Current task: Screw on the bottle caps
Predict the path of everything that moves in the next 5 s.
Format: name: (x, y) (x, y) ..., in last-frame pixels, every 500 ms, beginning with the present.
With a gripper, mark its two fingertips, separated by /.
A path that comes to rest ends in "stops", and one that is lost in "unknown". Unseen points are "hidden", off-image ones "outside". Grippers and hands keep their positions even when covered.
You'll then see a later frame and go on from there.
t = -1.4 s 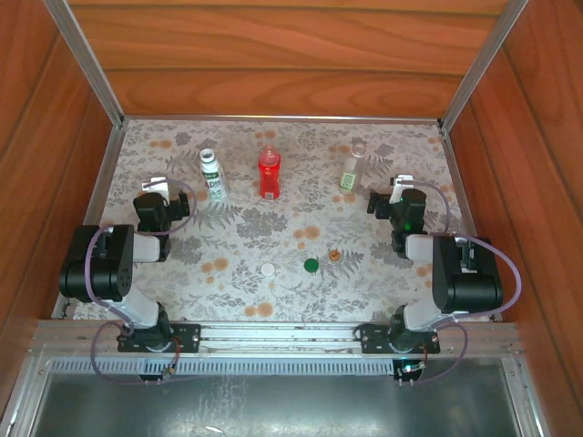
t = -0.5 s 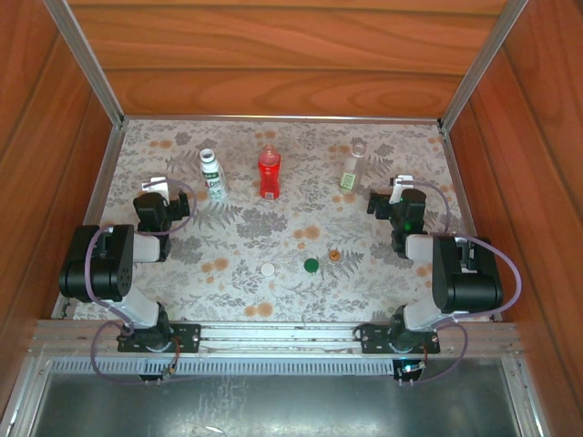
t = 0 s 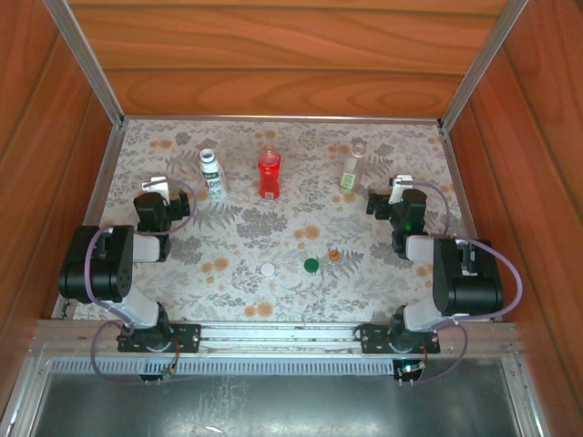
white bottle: (214, 177) (214, 177) (214, 177) (214, 177) (214, 177) (219, 188) (224, 203) (246, 213) (268, 223) (276, 229) (276, 229)
robot's left gripper: (149, 193)/(181, 191) (154, 181)/(189, 183) (183, 171)/(215, 181) (194, 164)/(224, 173) (204, 158)/(226, 164) (209, 163)/(224, 169) (223, 185)/(237, 196) (277, 209)/(283, 225) (283, 208)/(291, 232) (276, 207)/(288, 236) (277, 205)/(287, 229)
robot's right gripper: (370, 191)/(400, 192) (364, 182)/(397, 176) (289, 210)/(310, 181) (249, 228)/(264, 196) (246, 227)/(261, 197) (251, 220)/(271, 194) (276, 220)/(303, 202) (307, 237)/(337, 226) (314, 242)/(344, 234) (314, 245)/(344, 239) (309, 248)/(339, 243)

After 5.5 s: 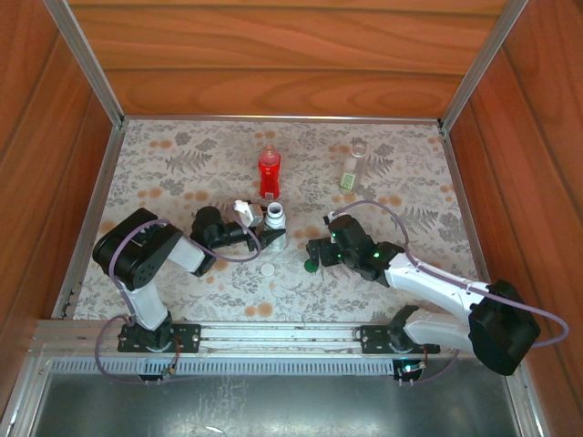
robot's right gripper: (308, 246)/(337, 241) (308, 245)/(336, 240) (300, 268)/(324, 257) (303, 267)/(320, 261) (305, 266)/(318, 262) (305, 263)/(317, 259) (292, 242)/(305, 237) (278, 215)/(291, 208) (269, 210)/(281, 202) (269, 211)/(281, 203) (268, 215)/(279, 207)

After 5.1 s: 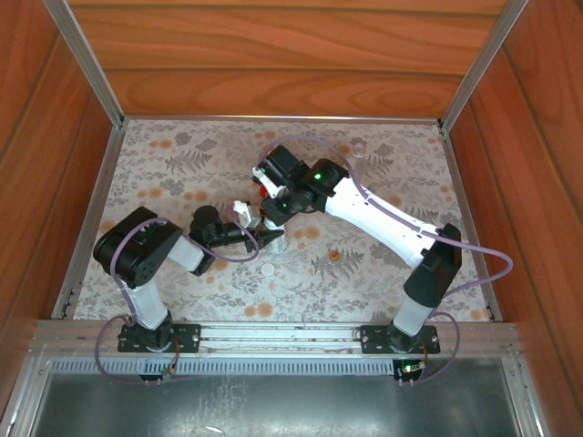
robot's right gripper: (268, 215)/(279, 207) (268, 216)/(279, 207) (268, 216)/(280, 207) (266, 223)/(286, 207) (275, 201)/(289, 194) (273, 205)/(281, 202) (274, 205)/(279, 204) (279, 206)/(280, 205) (278, 210)/(284, 209) (278, 205)/(280, 205) (279, 209)/(286, 208)

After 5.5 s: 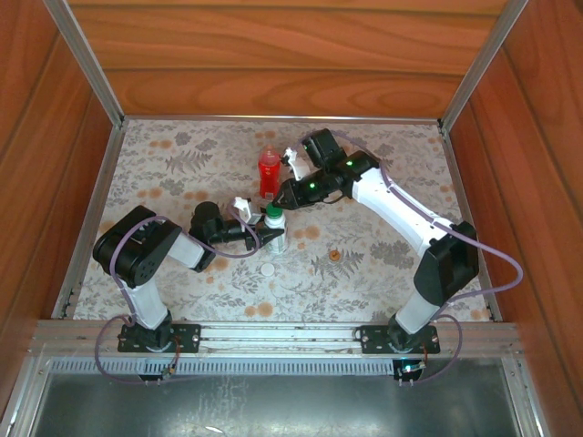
white bottle: (276, 229) (278, 229) (280, 231) (282, 238) (282, 238) (285, 229) (287, 219) (287, 219) (284, 232) (284, 230) (286, 216)
green bottle cap: (274, 210) (275, 206) (276, 203) (278, 206) (279, 207) (282, 198) (285, 190) (286, 190) (283, 203) (282, 200) (283, 188)
robot's left gripper: (280, 216)/(284, 231) (280, 216)/(284, 231) (286, 213)/(287, 228) (289, 222)/(286, 237) (289, 225)/(286, 239) (288, 225)/(286, 239) (291, 199)/(295, 212) (289, 192)/(297, 204) (288, 213)/(289, 229) (290, 226)/(287, 242) (290, 217)/(290, 233)
robot's right gripper: (274, 205)/(281, 204) (274, 206)/(281, 204) (282, 210)/(295, 195) (272, 213)/(280, 193) (272, 212)/(276, 201) (271, 213)/(275, 204) (276, 191)/(285, 183) (281, 185)/(297, 177) (287, 206)/(299, 184) (273, 219)/(279, 199) (275, 210)/(279, 199)

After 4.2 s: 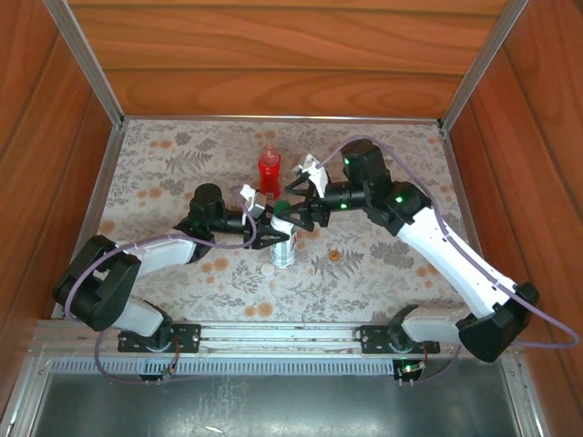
white bottle: (282, 238) (285, 224) (287, 211) (288, 218) (289, 231) (289, 234) (289, 231) (290, 227) (289, 229) (289, 231) (293, 226)
green bottle cap: (281, 208) (283, 195) (284, 183) (285, 190) (286, 202) (287, 205) (287, 202) (288, 199) (288, 206) (289, 209) (295, 204)
robot's left gripper: (290, 222)/(289, 237) (290, 227)/(287, 243) (289, 193)/(295, 206) (293, 190)/(301, 203) (295, 214)/(295, 231) (296, 222)/(293, 239) (296, 216)/(295, 232) (296, 211)/(296, 227) (296, 214)/(297, 231) (296, 216)/(297, 233) (295, 209)/(297, 241)
robot's right gripper: (278, 215)/(287, 192) (274, 218)/(278, 205) (278, 185)/(287, 176) (285, 183)/(303, 173) (289, 211)/(297, 189) (280, 217)/(284, 201) (281, 210)/(286, 198) (281, 207)/(291, 191) (290, 214)/(306, 185) (282, 221)/(293, 203) (284, 218)/(291, 206)

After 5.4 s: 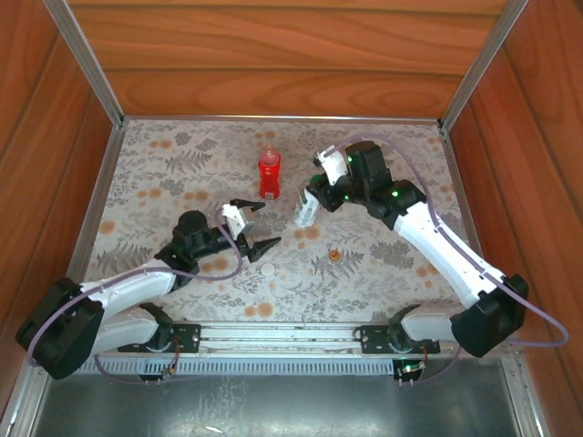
white bottle: (310, 204) (300, 154) (304, 159) stops
green bottle cap: (317, 181) hidden hidden hidden hidden (307, 137) stops
red-labelled bottle: (269, 174) (269, 174) (269, 174) (269, 174) (269, 174) (269, 174) (269, 174) (272, 180) (277, 207) (280, 231) (278, 239)
robot's left gripper: (266, 205)/(280, 237) (240, 201)/(265, 225) (239, 202)/(264, 224) (244, 193)/(270, 213) (245, 173)/(275, 187) (257, 162)/(287, 174) (260, 156)/(286, 165) (268, 161)/(285, 169) (273, 186)/(283, 202) (283, 216)/(287, 234) (282, 222)/(285, 242)
robot's right gripper: (307, 189)/(317, 181) (297, 136)/(309, 131) (299, 140)/(310, 136) (294, 142)/(314, 134) (303, 140)/(332, 127) (310, 148)/(341, 135) (312, 154)/(342, 141) (313, 161)/(342, 148) (318, 179)/(347, 167) (323, 194)/(351, 184) (323, 230)/(351, 220)

